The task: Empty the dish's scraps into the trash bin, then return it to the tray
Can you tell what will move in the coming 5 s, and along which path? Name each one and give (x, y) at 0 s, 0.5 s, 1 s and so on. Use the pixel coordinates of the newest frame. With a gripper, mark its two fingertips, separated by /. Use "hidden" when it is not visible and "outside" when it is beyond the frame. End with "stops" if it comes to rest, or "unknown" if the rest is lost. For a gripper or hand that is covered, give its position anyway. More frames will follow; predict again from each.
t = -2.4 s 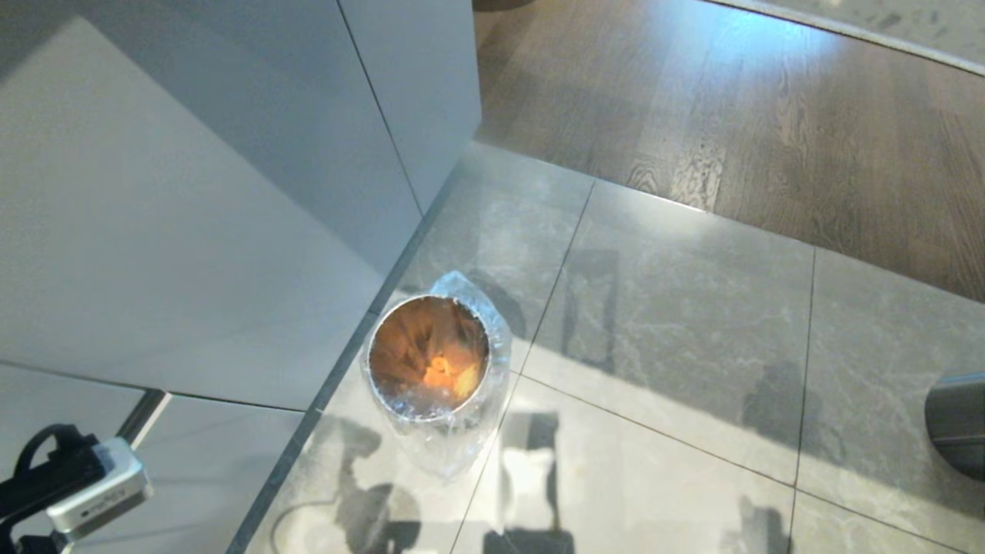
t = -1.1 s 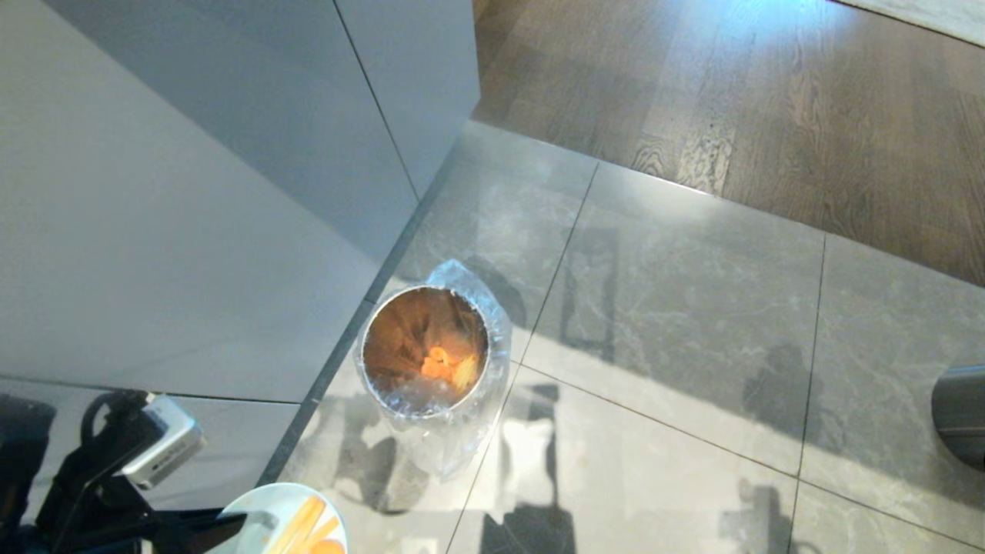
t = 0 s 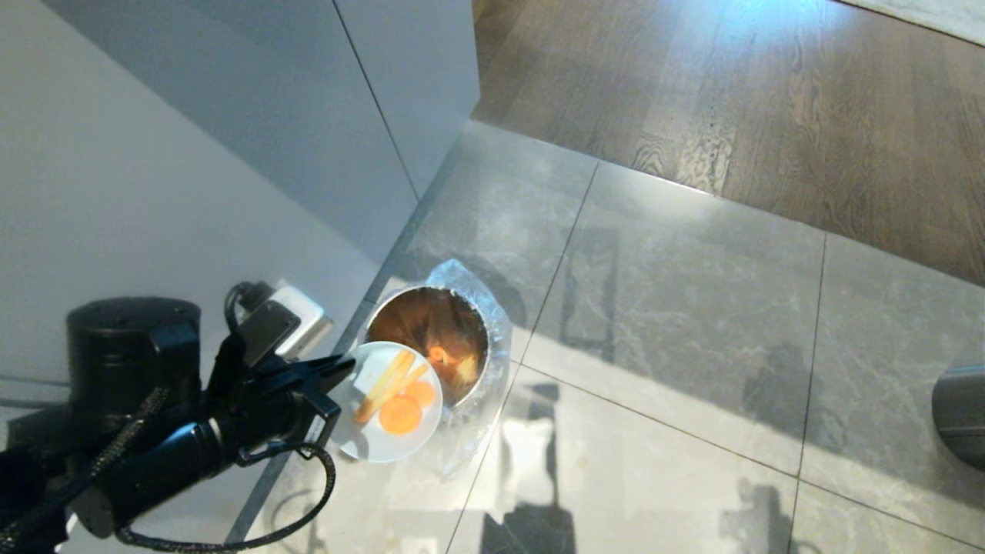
light blue bowl: (382, 402) (386, 368) (390, 333) (394, 301) (397, 294) (400, 287) (400, 279) (398, 268) (399, 256) (397, 239) (390, 218)
orange and yellow food scraps: (396, 394) (397, 361) (398, 328) (399, 297) (400, 292) (402, 288) (402, 283) (400, 275) (403, 269) (401, 260) (393, 248)
robot's left gripper: (352, 367)/(355, 369) (398, 308)/(400, 309) (375, 261)/(377, 263) (365, 272)/(367, 273) (376, 249)/(378, 251) (389, 284)/(390, 286) (391, 245)/(392, 248) (382, 234)/(383, 237) (385, 231)/(387, 234) (375, 203)/(377, 206) (360, 191)/(363, 194)

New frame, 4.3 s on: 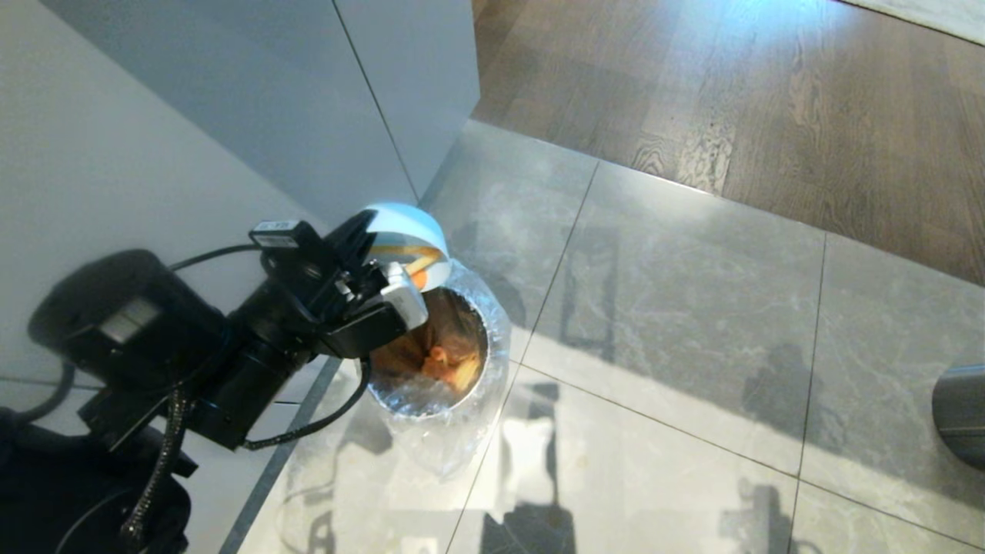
light blue bowl: (400, 249) (393, 228) (391, 204) (394, 176) (396, 191) (395, 205) (365, 235) (335, 264) (333, 317) (336, 380) (292, 430)
orange and yellow food scraps: (405, 266) (397, 254) (400, 253) (436, 327) (443, 366) stops
robot's left gripper: (380, 217)/(381, 219) (362, 196)/(364, 199) (365, 168)/(368, 172) (369, 146)/(371, 150) (372, 155)/(374, 158) (371, 169)/(374, 172) (352, 181)/(354, 184) (273, 201)/(277, 204) (307, 289)/(310, 292) (299, 339)/(302, 342) (253, 389)/(256, 392)

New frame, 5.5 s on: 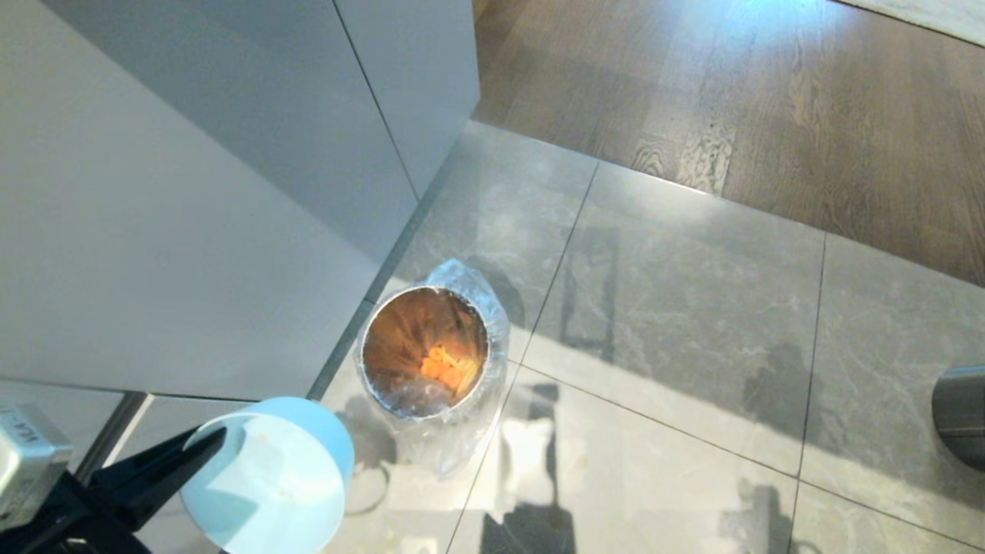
light blue bowl: (268, 479) (238, 525) (213, 552) (192, 552) (172, 552) (160, 552) (148, 552) stops
robot's left gripper: (219, 436)/(222, 438) (184, 508)/(187, 510) outside outside outside outside stops

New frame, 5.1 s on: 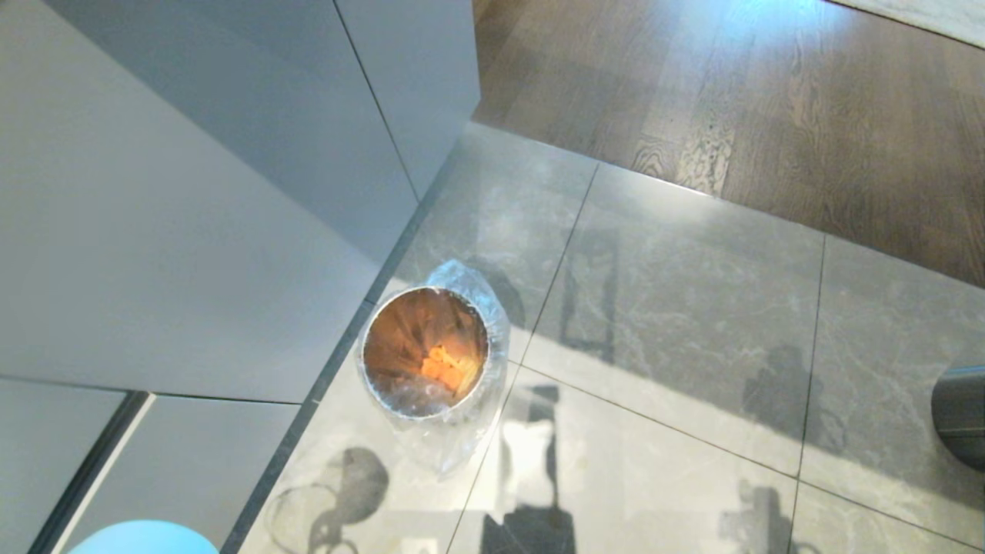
orange and yellow food scraps: (443, 366) (443, 367) (446, 382) (450, 401) (453, 419) (455, 436) (456, 448) (456, 457) stops

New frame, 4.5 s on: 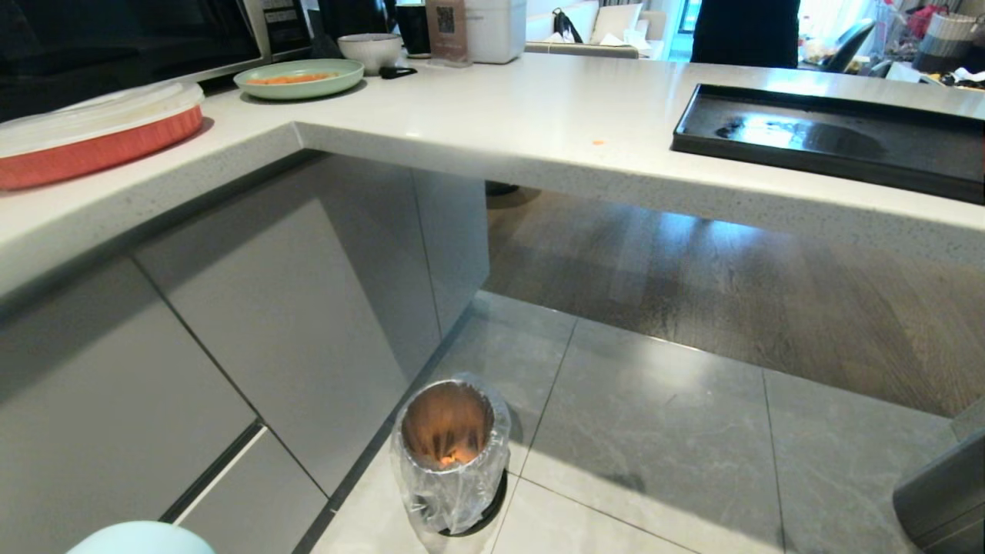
orange and yellow food scraps: (456, 459) (456, 459) (456, 459) (437, 466) (380, 487) (333, 507) (306, 525) (278, 542) (269, 548) stops

